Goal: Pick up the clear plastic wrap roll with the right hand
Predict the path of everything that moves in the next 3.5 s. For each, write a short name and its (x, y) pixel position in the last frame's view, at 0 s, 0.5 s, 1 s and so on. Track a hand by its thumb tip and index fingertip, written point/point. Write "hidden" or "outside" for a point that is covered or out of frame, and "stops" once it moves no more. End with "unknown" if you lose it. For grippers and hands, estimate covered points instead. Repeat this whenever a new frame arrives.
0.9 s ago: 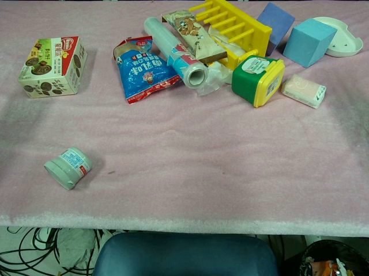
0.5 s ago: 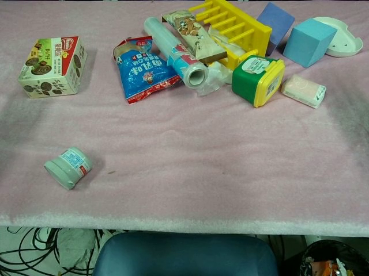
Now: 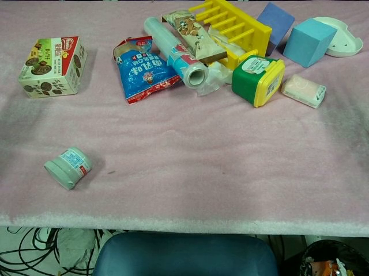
clear plastic wrap roll: (176, 52) (176, 52) (176, 52) (176, 52) (174, 50) (168, 45) (214, 9) (338, 1)
blue and red snack bag: (143, 70) (143, 70) (143, 70) (143, 70) (142, 69) (132, 69) stops
beige snack packet: (194, 36) (194, 36) (194, 36) (194, 36) (194, 36) (196, 41) (197, 43) (197, 44)
five-fingered robot hand: outside (324, 65)/(368, 12) (210, 65)/(214, 2) (167, 74)/(155, 10) (186, 83)/(177, 33) (185, 69)/(176, 31) outside outside

